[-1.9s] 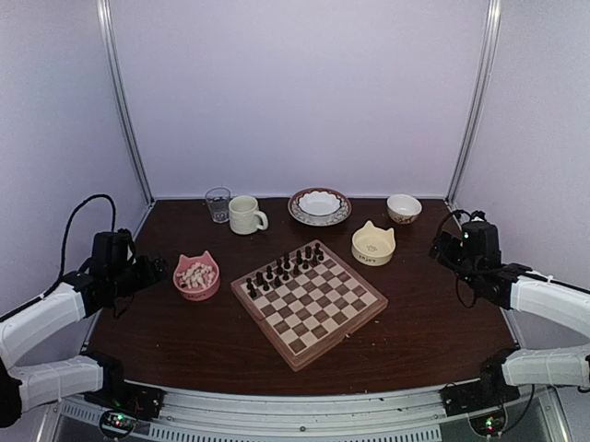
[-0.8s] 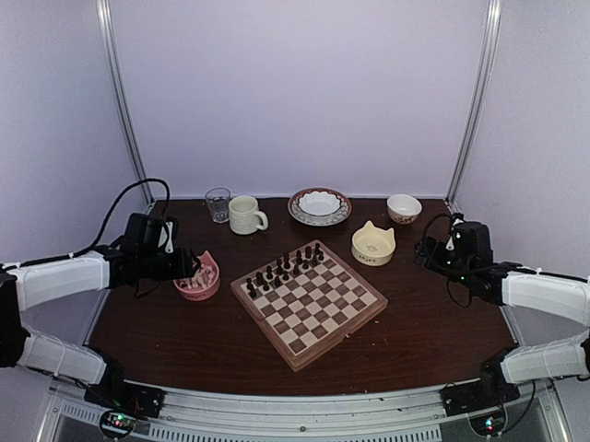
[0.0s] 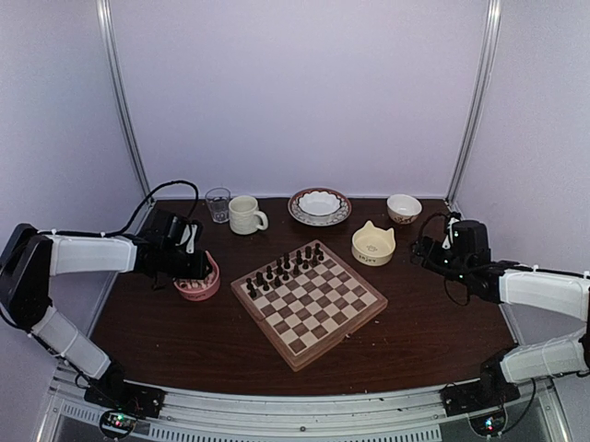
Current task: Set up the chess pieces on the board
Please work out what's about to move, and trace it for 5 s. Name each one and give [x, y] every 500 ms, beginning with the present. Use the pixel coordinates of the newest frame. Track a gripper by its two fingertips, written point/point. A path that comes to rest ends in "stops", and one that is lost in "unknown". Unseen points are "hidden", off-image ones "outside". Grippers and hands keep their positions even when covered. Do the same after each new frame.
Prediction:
white chess knight: [206, 275] hidden hidden hidden [209, 264] [211, 267] [238, 281] [277, 306] [294, 321] hidden hidden
white chess rook: hidden hidden hidden hidden [207, 260] [210, 262] [239, 276] [280, 300] [299, 316] stops
robot's left gripper: [202, 269]/[212, 269] [205, 268]/[213, 268] [207, 269]/[214, 270] [206, 263]/[210, 263] [204, 256]/[209, 256] [201, 257]/[206, 256] [230, 268]/[235, 268] [274, 291]/[278, 293] [296, 308]/[300, 311] [302, 310]/[312, 318] [301, 311]/[310, 319]
robot's right gripper: [410, 245]/[436, 256] [409, 244]/[435, 255] [408, 244]/[435, 255] [408, 244]/[435, 255] [408, 244]/[435, 255] [395, 245]/[418, 252] [341, 269]/[361, 257] [325, 275]/[344, 257] [331, 290]/[351, 271] [332, 296]/[352, 278] [329, 301]/[345, 286]

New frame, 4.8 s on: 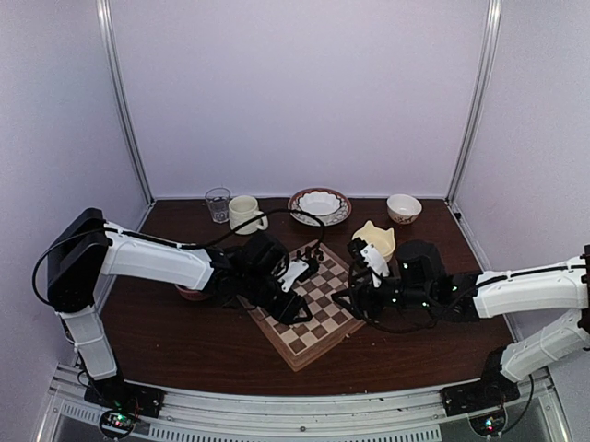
white chess rook: [303, 314] hidden hidden hidden [321, 331] [320, 332] [318, 330] [316, 327] [315, 323] stops
robot's left gripper: [301, 311]/[311, 319] [303, 313]/[310, 319] [304, 312]/[310, 318] [303, 311]/[309, 317] [301, 311]/[306, 316] [297, 316]/[304, 322] [298, 320]/[305, 326] [299, 321]/[307, 329] [303, 325]/[311, 333] [306, 326]/[310, 330] [302, 326]/[304, 328]
robot's right gripper: [332, 298]/[349, 282] [326, 303]/[340, 290] [318, 313]/[329, 301] [311, 321]/[322, 308] [307, 322]/[317, 308] [317, 327]/[328, 313] [319, 339]/[328, 328] [322, 335]/[325, 332] [321, 329]/[323, 326] [319, 329]/[322, 326] [325, 324]/[328, 320]

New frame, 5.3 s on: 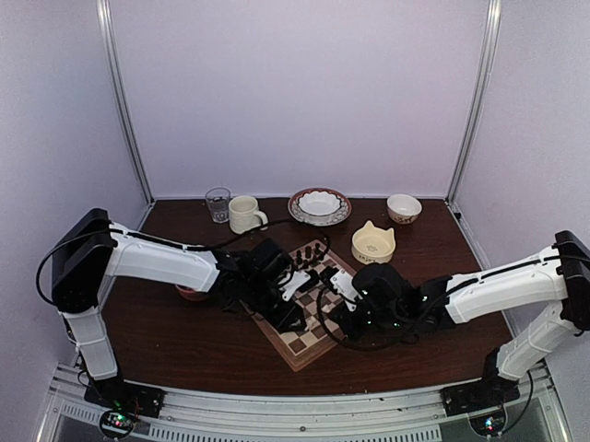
white chess rook: [313, 322] hidden hidden hidden [314, 309] [313, 301] hidden hidden hidden hidden hidden
robot's left gripper: [297, 322]/[305, 328] [295, 307]/[306, 315] [307, 312]/[315, 316] [314, 315]/[316, 316] [314, 309]/[316, 310] [306, 293]/[306, 293] [303, 287]/[303, 288] [302, 284]/[301, 284] stops
robot's right gripper: [329, 316]/[332, 313] [326, 318]/[329, 315] [315, 324]/[318, 320] [317, 322]/[320, 318] [319, 322]/[328, 308] [320, 304]/[331, 292] [305, 297]/[312, 292] [305, 287]/[307, 286] stops

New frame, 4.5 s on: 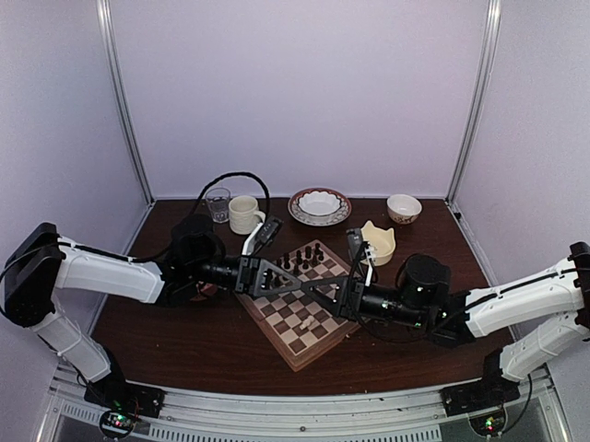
white chess rook: hidden hidden hidden [353, 274] hidden hidden hidden hidden hidden [371, 296] [371, 296]
robot's left gripper: [301, 285]/[300, 285] [300, 284]/[299, 284] [295, 281]/[295, 282] [269, 278]/[279, 287] [269, 286]/[280, 295] [273, 288]/[284, 297] [275, 289]/[286, 298] [275, 289]/[286, 298] [276, 292]/[287, 301] [292, 306]/[304, 318] [297, 314]/[309, 329]
robot's right gripper: [302, 287]/[306, 286] [304, 288]/[306, 287] [315, 284]/[317, 284] [363, 278]/[367, 277] [380, 289]/[383, 287] [368, 299]/[371, 297] [372, 296]/[375, 294] [368, 298]/[375, 294] [363, 295]/[376, 287] [361, 256]/[376, 249] [371, 259]/[386, 252]

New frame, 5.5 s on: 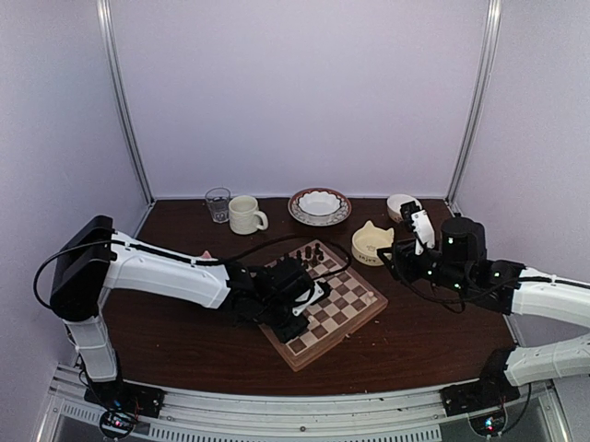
white chess knight: [307, 324] hidden [310, 321] [300, 308] hidden hidden hidden hidden hidden hidden hidden
robot's left gripper: [295, 318]/[303, 330] [302, 323]/[304, 326] [302, 322]/[304, 324] [293, 313]/[295, 314] [295, 323]/[296, 324] [296, 328]/[298, 329] [298, 329]/[299, 330] [297, 328]/[300, 331] [265, 295]/[276, 302] [245, 274]/[260, 282] [248, 279]/[262, 287]
robot's right gripper: [378, 252]/[392, 246] [379, 250]/[393, 244] [373, 260]/[385, 253] [341, 296]/[353, 278] [319, 331]/[323, 309] [313, 339]/[313, 318] [304, 335]/[304, 317] [302, 332]/[302, 325] [300, 326]/[302, 319] [286, 331]/[289, 325] [282, 329]/[285, 324]

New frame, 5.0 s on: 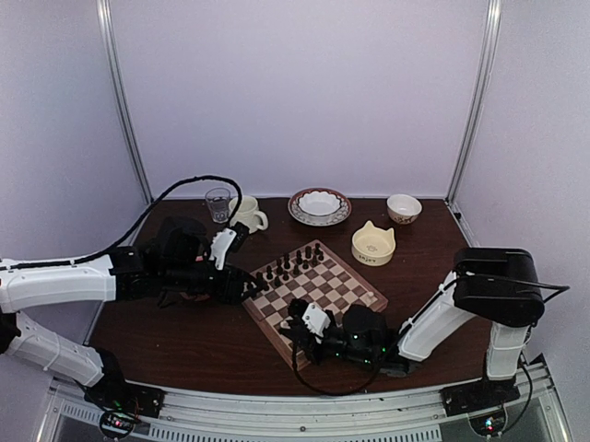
robot's left gripper: [248, 279]/[262, 287] [248, 280]/[262, 288] [248, 281]/[263, 289] [244, 277]/[260, 285] [216, 256]/[237, 263] [186, 253]/[210, 256] stops
robot's right gripper: [282, 329]/[285, 324] [283, 336]/[287, 330] [281, 342]/[290, 326] [281, 328]/[295, 301] [287, 310]/[305, 286] [293, 333]/[307, 316] [290, 339]/[298, 328] [292, 336]/[296, 331] [300, 321]/[303, 317] [339, 301]/[343, 297] [352, 297]/[357, 293]

